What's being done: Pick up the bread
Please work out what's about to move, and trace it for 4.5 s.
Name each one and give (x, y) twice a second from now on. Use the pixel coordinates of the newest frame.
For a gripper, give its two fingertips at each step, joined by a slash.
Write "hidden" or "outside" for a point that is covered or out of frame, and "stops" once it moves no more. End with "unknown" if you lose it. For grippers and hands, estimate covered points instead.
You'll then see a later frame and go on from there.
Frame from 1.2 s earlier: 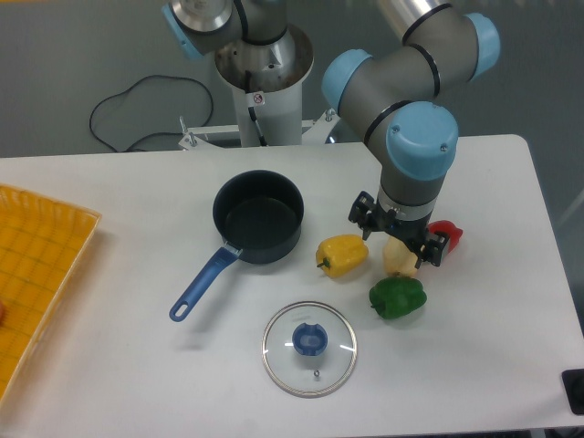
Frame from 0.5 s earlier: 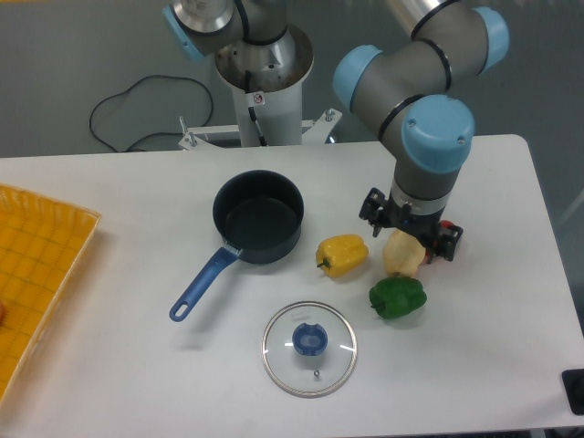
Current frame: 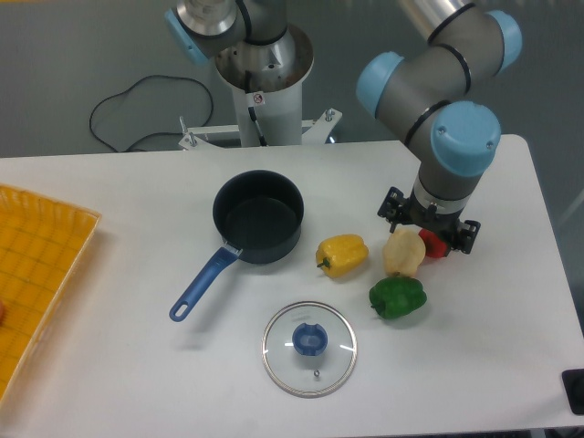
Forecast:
pale bread piece: (403, 253) (403, 253) (403, 253) (403, 254) (405, 257) (407, 260) (416, 251) (430, 232) (445, 215) (456, 202)
gripper: (446, 249)/(397, 227) (448, 255)/(401, 235) (451, 258)/(405, 239) (449, 265)/(404, 246) (440, 266)/(406, 252) (430, 264)/(413, 257) (430, 262)/(418, 257) (448, 234)/(435, 229) (474, 203)/(461, 197) (476, 203)/(463, 197)

